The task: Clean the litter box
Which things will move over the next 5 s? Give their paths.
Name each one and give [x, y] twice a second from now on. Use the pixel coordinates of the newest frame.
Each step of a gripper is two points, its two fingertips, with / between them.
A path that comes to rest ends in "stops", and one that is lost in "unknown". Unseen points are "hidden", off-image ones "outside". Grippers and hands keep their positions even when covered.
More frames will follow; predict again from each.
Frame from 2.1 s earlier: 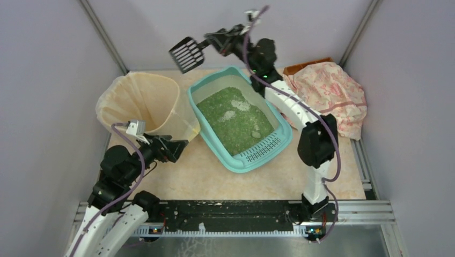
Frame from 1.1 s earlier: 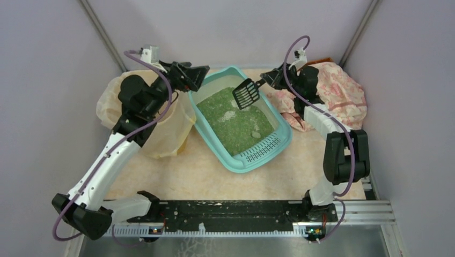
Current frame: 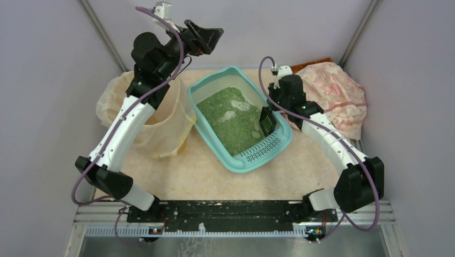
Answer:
black slotted litter scoop: [268, 119] [261, 122] [252, 124] [245, 129] [238, 132] [241, 122] [247, 110] [252, 101] [244, 102] [244, 102] [238, 97]
small green litter clump: [256, 134] [251, 135] [245, 135] [238, 139] [231, 140] [232, 131] [238, 116] [245, 107] [238, 108] [240, 108] [235, 104]
robot's left gripper: [204, 28]/[221, 29] [198, 28]/[215, 30] [197, 29]/[215, 31] [197, 30]/[215, 32] [197, 29]/[214, 32] [195, 29]/[213, 32] [192, 27]/[211, 31] [192, 29]/[210, 32] [192, 29]/[210, 32] [191, 27]/[209, 30] [190, 26]/[209, 30]
robot's right gripper: [270, 100]/[272, 100] [266, 106]/[268, 106] [254, 105]/[256, 105] [242, 110]/[244, 110] [243, 114]/[244, 115] [246, 103]/[247, 104] [262, 91]/[263, 92] [268, 84]/[269, 85] [260, 85]/[260, 86] [257, 85]/[257, 86] [264, 82]/[264, 84]

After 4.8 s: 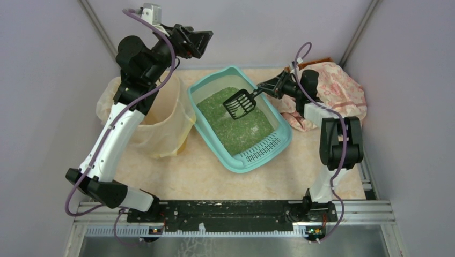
black slotted litter scoop: [242, 103] [231, 85] [206, 74] [179, 81] [168, 89] [167, 88] [167, 90] [166, 88] [163, 79] [182, 85] [210, 97]
small green litter clump: [238, 110] [228, 93] [202, 83] [177, 90] [167, 98] [166, 98] [168, 100] [165, 102] hidden hidden hidden
robot's left gripper: [191, 27]/[209, 30] [188, 25]/[208, 29] [189, 25]/[209, 29] [183, 26]/[203, 30] [181, 30]/[201, 34] [182, 31]/[203, 35] [180, 32]/[202, 37] [177, 33]/[199, 39] [179, 35]/[200, 40] [177, 38]/[199, 41] [187, 42]/[206, 43]
robot's right gripper: [259, 85]/[259, 86] [254, 68]/[255, 69] [222, 49]/[223, 51] [186, 56]/[186, 57] [175, 64]/[176, 65] [172, 61]/[173, 61] [173, 64]/[173, 63] [173, 66]/[173, 65] [170, 57]/[170, 56] [226, 36]/[226, 35] [234, 59]/[235, 59]

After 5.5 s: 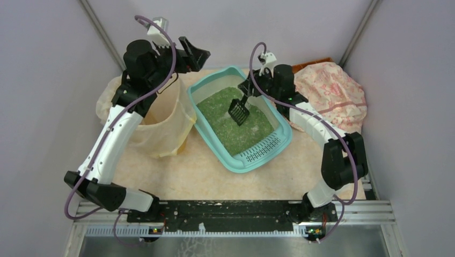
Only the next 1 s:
black slotted litter scoop: [240, 110] [244, 116] [248, 122]
robot's left gripper: [190, 52]/[208, 52] [186, 84]/[202, 82] [177, 89]/[191, 96]
robot's right gripper: [238, 85]/[246, 83] [243, 78]/[256, 74] [231, 99]/[244, 90]

